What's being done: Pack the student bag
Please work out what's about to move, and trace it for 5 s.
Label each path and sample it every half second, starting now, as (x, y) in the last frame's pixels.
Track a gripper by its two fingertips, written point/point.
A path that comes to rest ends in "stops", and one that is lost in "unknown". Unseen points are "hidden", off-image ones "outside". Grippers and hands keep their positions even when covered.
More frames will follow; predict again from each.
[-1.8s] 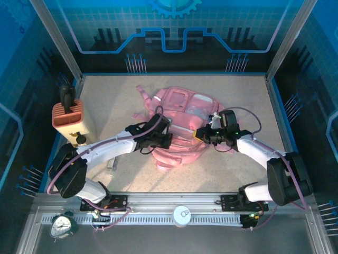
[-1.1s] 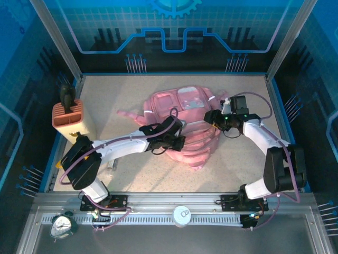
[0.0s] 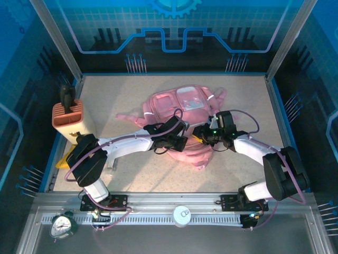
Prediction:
pink backpack: (183, 123) (187, 121) (187, 121) (188, 121) (190, 120) stops
robot's left gripper: (183, 144)/(183, 144) (159, 126)/(159, 126) (166, 131)/(167, 131) (174, 142)/(180, 145) (177, 140)/(184, 144) (175, 137)/(184, 143) (178, 138)/(186, 144) (184, 136)/(186, 137) (180, 135)/(180, 135) (171, 129)/(171, 129) (169, 126)/(171, 127)
robot's right gripper: (192, 133)/(195, 136) (198, 131)/(199, 132) (199, 131)/(199, 131) (199, 127)/(199, 127) (200, 126)/(200, 126) (200, 123)/(200, 124) (199, 122)/(199, 122) (199, 122)/(199, 122) (200, 121)/(200, 121) stops

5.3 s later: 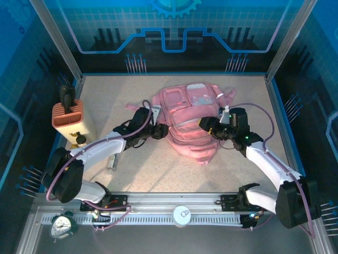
small clear stationery case: (111, 162) (111, 162) (111, 162) (111, 162) (117, 162) (125, 161) (134, 160) (137, 158) (139, 156) hidden hidden
robot's left gripper: (157, 126)/(166, 128) (134, 146)/(147, 144) (112, 154)/(124, 147) (108, 161)/(118, 152) (116, 162)/(126, 153) (133, 156)/(144, 147) (128, 165)/(137, 157) (136, 162)/(143, 155) (116, 158)/(126, 150) (109, 159)/(120, 150) (109, 159)/(121, 150)
robot's right gripper: (199, 123)/(204, 127) (179, 147)/(191, 144) (171, 152)/(182, 148) (170, 152)/(181, 148) (169, 151)/(181, 148) (168, 148)/(181, 146) (151, 160)/(166, 154) (154, 161)/(170, 155) (141, 169)/(154, 159) (141, 169)/(150, 160) (143, 167)/(148, 161)

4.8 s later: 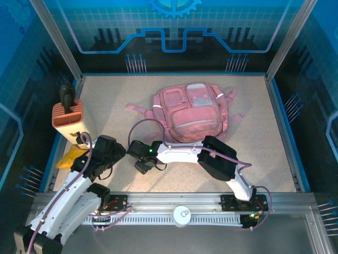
small clear stationery case: hidden hidden (160, 140) (197, 132) (211, 137) (211, 135) (210, 129) hidden hidden hidden hidden
robot's left gripper: (109, 159)/(120, 150) (110, 157)/(122, 149) (121, 141)/(134, 136) (160, 129)/(172, 134) (181, 127)/(191, 138) (187, 120)/(193, 126) (192, 120)/(192, 120) (198, 121)/(198, 121) (197, 120)/(197, 120) (190, 124)/(195, 123) (169, 132)/(176, 127)
robot's right gripper: (142, 168)/(149, 160) (145, 168)/(150, 162) (164, 151)/(171, 147) (202, 144)/(210, 142) (212, 152)/(219, 151) (209, 150)/(216, 150) (206, 137)/(213, 137) (201, 125)/(210, 127) (203, 126)/(207, 127) (200, 127)/(205, 129) (205, 138)/(214, 139)

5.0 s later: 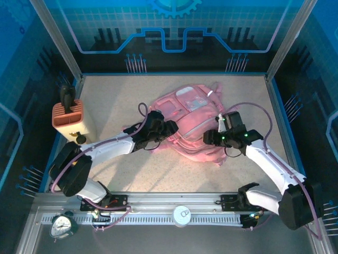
pink backpack: (191, 122) (197, 120) (201, 118) (201, 118) (201, 117) (200, 117) (200, 116) (200, 118) (200, 120) (200, 120) (193, 116)
robot's left gripper: (169, 132)/(176, 127) (175, 132)/(182, 127) (187, 131)/(193, 127) (175, 127)/(180, 123) (174, 131)/(180, 126) (179, 136)/(185, 132) (173, 132)/(179, 128) (167, 123)/(172, 119) (181, 136)/(187, 131) (187, 133)/(187, 133) (165, 117)/(168, 115)
robot's right gripper: (205, 138)/(214, 139) (198, 142)/(208, 143) (209, 125)/(220, 127) (192, 141)/(204, 142) (190, 138)/(197, 139) (193, 138)/(194, 138) (198, 141)/(199, 141) (203, 143)/(203, 143) (197, 145)/(197, 145) (198, 144)/(198, 144) (201, 139)/(201, 139)

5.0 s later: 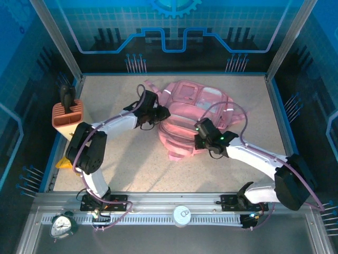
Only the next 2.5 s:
robot's left gripper: (164, 117)/(168, 115) (171, 133)/(178, 125) (175, 126)/(175, 126) (161, 125)/(169, 119) (104, 128)/(123, 124) (109, 123)/(127, 123)
robot's right gripper: (200, 139)/(200, 139) (193, 143)/(194, 143) (204, 137)/(204, 137) (205, 124)/(218, 123) (231, 125)/(249, 129) (220, 120)/(237, 118)

